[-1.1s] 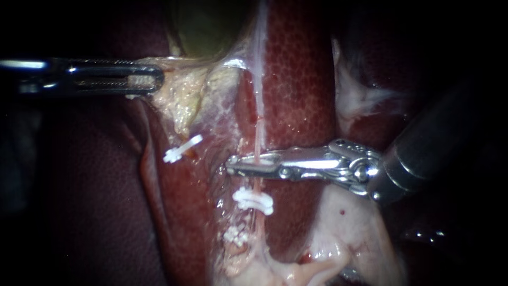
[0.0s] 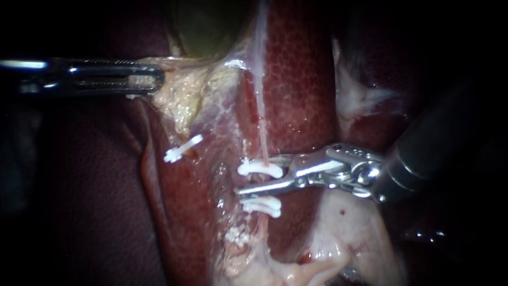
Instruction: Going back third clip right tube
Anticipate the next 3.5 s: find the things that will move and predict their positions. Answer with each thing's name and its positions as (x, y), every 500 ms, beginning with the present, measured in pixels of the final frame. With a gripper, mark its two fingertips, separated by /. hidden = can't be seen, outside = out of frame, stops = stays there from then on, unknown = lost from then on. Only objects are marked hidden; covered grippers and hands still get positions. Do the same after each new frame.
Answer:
gallbladder neck with clipped duct: (189, 94) (189, 94) (189, 94) (189, 94) (189, 94) (190, 95) (197, 99) (204, 104)
left gripper: (164, 78)/(161, 72) (164, 78)/(160, 72) (164, 78)/(160, 72) (164, 78)/(160, 72) (164, 78)/(160, 72) (166, 79)/(163, 74) (177, 87)/(174, 81) (188, 95)/(185, 88)
right gripper: (245, 161)/(237, 192) (260, 153)/(253, 189) (260, 159)/(247, 197) (266, 153)/(258, 191) (272, 147)/(269, 186) (279, 142)/(280, 181) (289, 140)/(291, 182) (299, 138)/(301, 182)

